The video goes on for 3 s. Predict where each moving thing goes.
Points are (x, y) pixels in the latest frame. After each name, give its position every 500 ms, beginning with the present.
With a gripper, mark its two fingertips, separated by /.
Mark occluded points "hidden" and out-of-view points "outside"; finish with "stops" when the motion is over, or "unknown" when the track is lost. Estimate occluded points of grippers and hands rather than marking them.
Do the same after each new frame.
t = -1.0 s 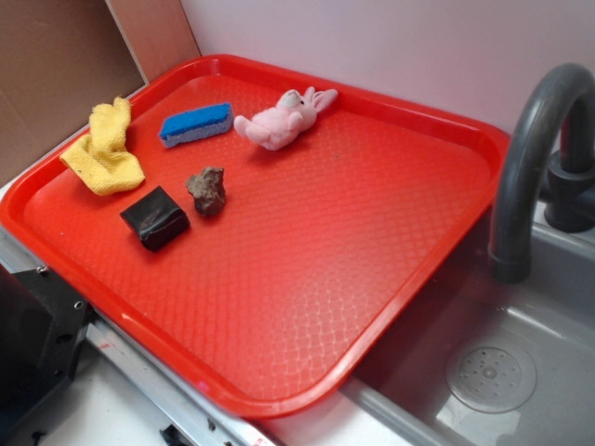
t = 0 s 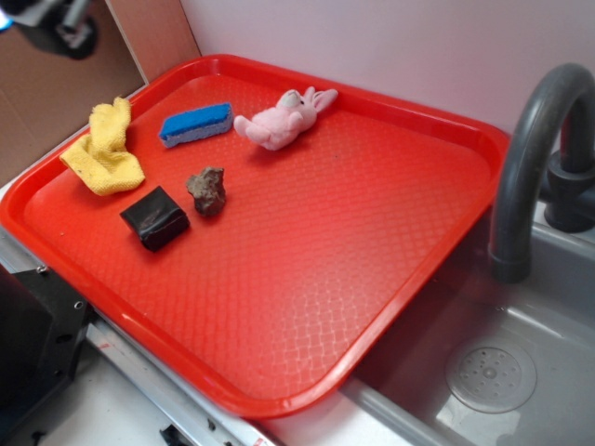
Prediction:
pink plush bunny: (283, 120) (283, 120) (283, 120) (280, 118) (287, 117) (255, 92) (236, 76)
robot's right gripper: (9, 38)/(73, 54) (165, 50)/(221, 64) (236, 87)/(286, 106) (259, 116)/(307, 139) (269, 119)/(311, 136) (266, 123)/(297, 137) (195, 62)/(229, 73)

